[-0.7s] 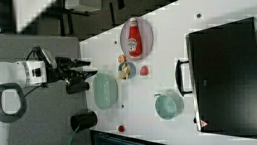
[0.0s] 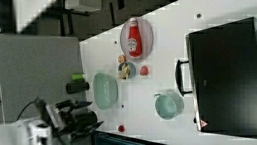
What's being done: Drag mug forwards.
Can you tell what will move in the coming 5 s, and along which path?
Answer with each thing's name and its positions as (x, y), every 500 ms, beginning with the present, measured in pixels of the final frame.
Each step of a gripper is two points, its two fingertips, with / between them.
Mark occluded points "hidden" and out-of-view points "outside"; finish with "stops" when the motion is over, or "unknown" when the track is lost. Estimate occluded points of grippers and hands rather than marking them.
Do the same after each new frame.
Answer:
mint green mug: (169, 106) (169, 106) (169, 106) (169, 105) (169, 105) (165, 93) (166, 79) (166, 64) (165, 50) (164, 41) (163, 38)
black robot gripper: (92, 103)/(103, 122) (122, 96)/(129, 115) (153, 89)/(154, 107) (167, 88)/(166, 101) (171, 91)/(169, 96) (165, 79)/(165, 82) (167, 65)/(167, 68) (169, 50)/(168, 54) (165, 37)/(165, 40) (162, 27)/(163, 34) (158, 23)/(160, 37)

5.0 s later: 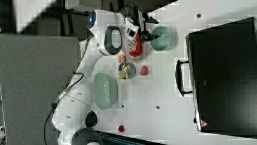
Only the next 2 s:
black robot gripper: (159, 22)/(161, 36) (145, 35)/(148, 50) (132, 47)/(136, 65) (117, 64)/(124, 82) (102, 82)/(112, 100)

